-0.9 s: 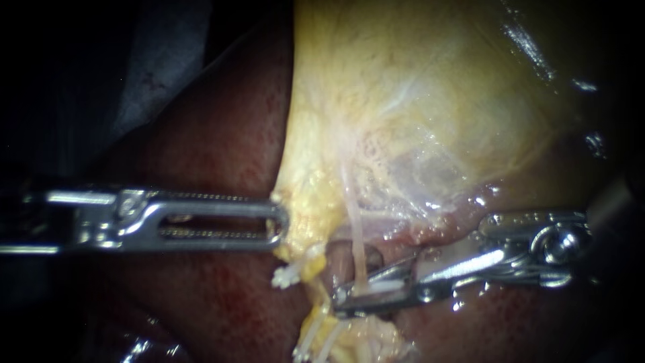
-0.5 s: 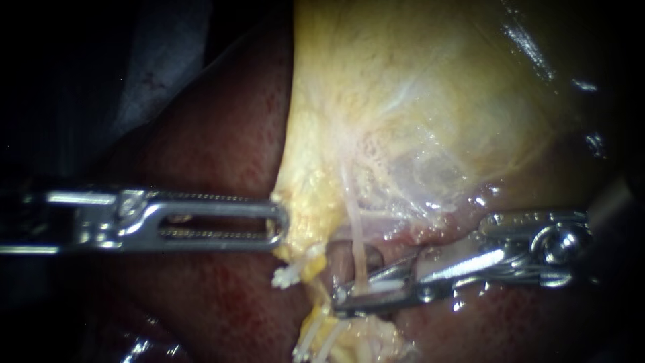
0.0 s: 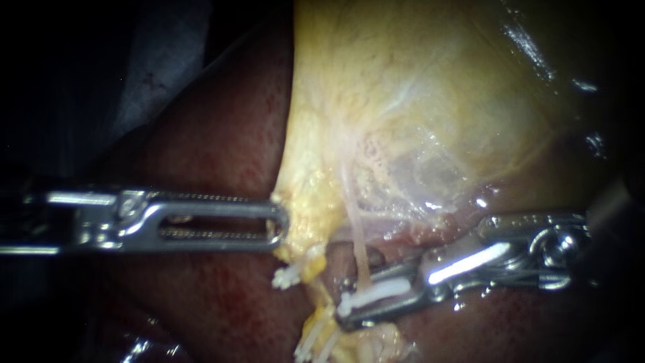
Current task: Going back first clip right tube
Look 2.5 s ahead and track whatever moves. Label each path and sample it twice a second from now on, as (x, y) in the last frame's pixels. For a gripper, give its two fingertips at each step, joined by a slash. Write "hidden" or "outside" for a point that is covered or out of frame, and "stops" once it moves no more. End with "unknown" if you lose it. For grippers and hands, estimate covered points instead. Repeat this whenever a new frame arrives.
yellow gallbladder with tubes: (428, 119) (428, 119) (431, 119) (433, 119) (437, 120) (442, 121)
left gripper: (285, 216)/(288, 227) (285, 216)/(288, 227) (285, 213)/(288, 222) (284, 211)/(287, 220) (298, 213)/(300, 222) (326, 217)/(324, 227)
right gripper: (341, 298)/(341, 323) (353, 261)/(354, 312) (402, 214)/(409, 271) (438, 179)/(449, 241) (445, 169)/(459, 234) (445, 169)/(459, 234)

